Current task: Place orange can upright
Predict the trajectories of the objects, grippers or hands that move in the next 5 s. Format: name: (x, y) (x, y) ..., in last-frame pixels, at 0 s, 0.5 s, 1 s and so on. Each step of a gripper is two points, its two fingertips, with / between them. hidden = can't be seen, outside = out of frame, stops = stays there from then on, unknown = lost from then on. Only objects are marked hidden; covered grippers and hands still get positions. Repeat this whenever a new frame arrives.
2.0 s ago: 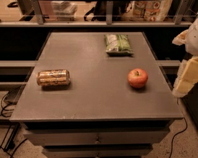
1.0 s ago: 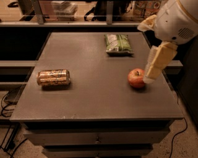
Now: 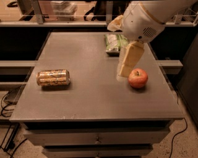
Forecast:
orange can: (53, 78) (53, 78) (53, 78) (53, 78) (53, 78) (53, 78) (53, 78) (53, 78) (53, 78) (53, 75) (52, 72)
robot gripper: (121, 79)/(108, 28) (101, 77)/(87, 30) (88, 76)/(75, 31) (77, 76)/(66, 33) (64, 78)/(56, 37) (52, 80)/(48, 42) (43, 85)/(43, 49) (45, 91)/(46, 57) (47, 95)/(49, 62) (45, 90)/(47, 63) (44, 85)/(45, 63)

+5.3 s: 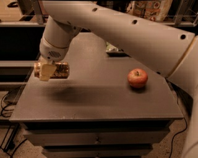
orange can: (51, 70) (46, 66) (42, 62) (38, 61) (37, 65) (40, 67) (41, 70) (41, 73) (42, 77) (43, 78) (43, 79)
robot gripper: (43, 81)/(43, 63) (37, 76)/(38, 57) (32, 71)/(34, 50) (28, 69)/(30, 47) (27, 72)/(29, 51) (29, 73)/(32, 53) (30, 76)/(34, 56) (30, 78)/(35, 59) (32, 81)/(38, 63) (33, 82)/(39, 65) (34, 84)/(39, 66)

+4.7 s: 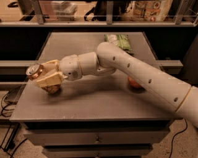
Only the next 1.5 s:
orange can: (43, 78) (45, 79) (49, 80) (50, 81)
robot gripper: (34, 83)/(39, 66) (37, 85)/(44, 67) (47, 92)/(54, 65) (54, 98)/(59, 62)

